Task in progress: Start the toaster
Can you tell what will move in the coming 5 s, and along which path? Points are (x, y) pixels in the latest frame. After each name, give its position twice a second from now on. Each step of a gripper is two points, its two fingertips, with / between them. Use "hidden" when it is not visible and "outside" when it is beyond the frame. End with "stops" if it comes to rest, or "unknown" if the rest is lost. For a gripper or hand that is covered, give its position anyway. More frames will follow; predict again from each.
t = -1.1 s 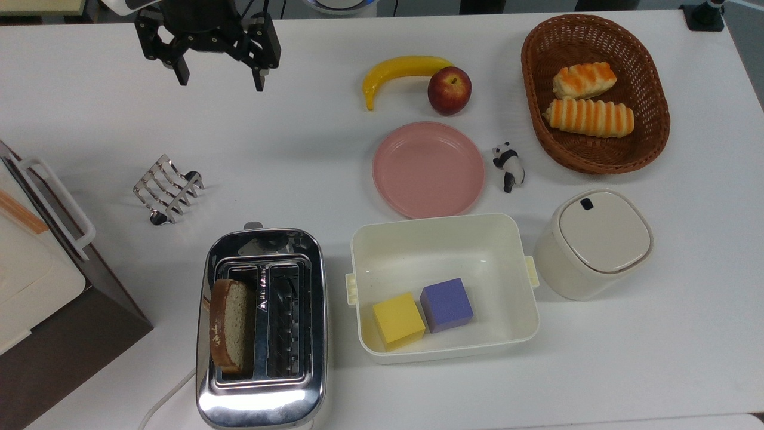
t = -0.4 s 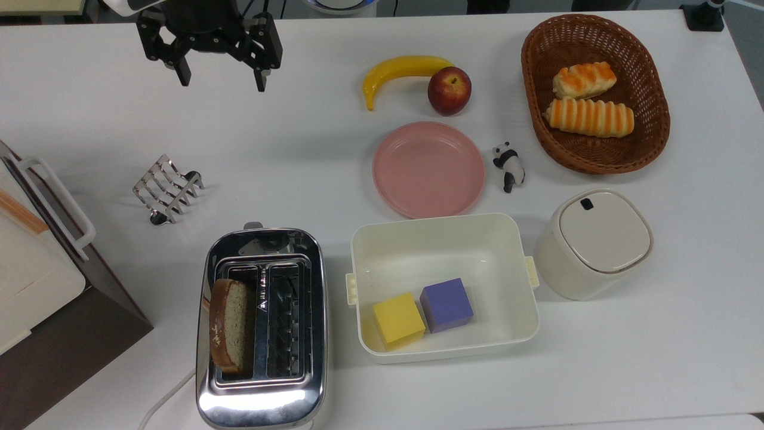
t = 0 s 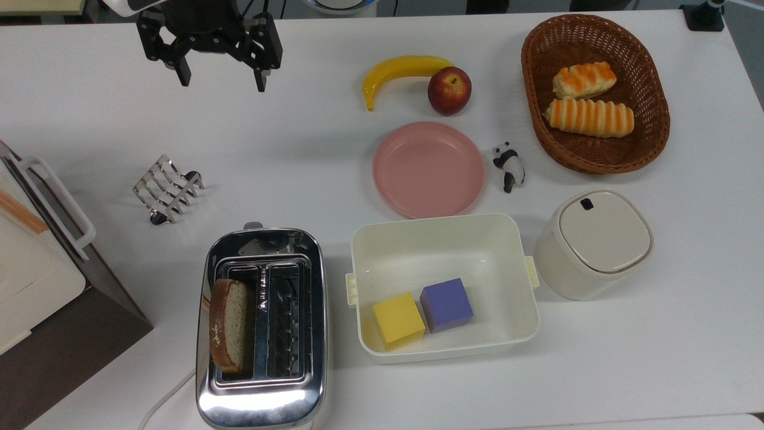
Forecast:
gripper: (190, 81)/(259, 86) (191, 81)/(259, 87) (190, 81)/(259, 87) (190, 82)/(259, 87) (189, 81)/(258, 87) (188, 81)/(257, 86) (184, 80)/(252, 86) (183, 80)/(251, 86) (177, 79)/(244, 86) (196, 88)/(213, 89) (212, 100)/(213, 100)

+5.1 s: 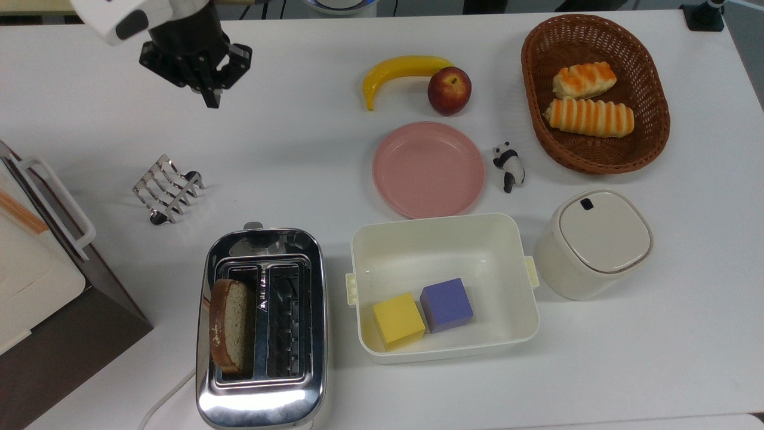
gripper: (214, 103)/(215, 103) (225, 158)/(226, 158) (253, 201)/(254, 201) (257, 225)/(258, 225) (259, 232)/(259, 232) (261, 243)/(262, 243) (263, 248)/(264, 248) (264, 249)/(264, 249) (256, 249)/(258, 249) (240, 217)/(248, 217) (212, 166)/(257, 166)

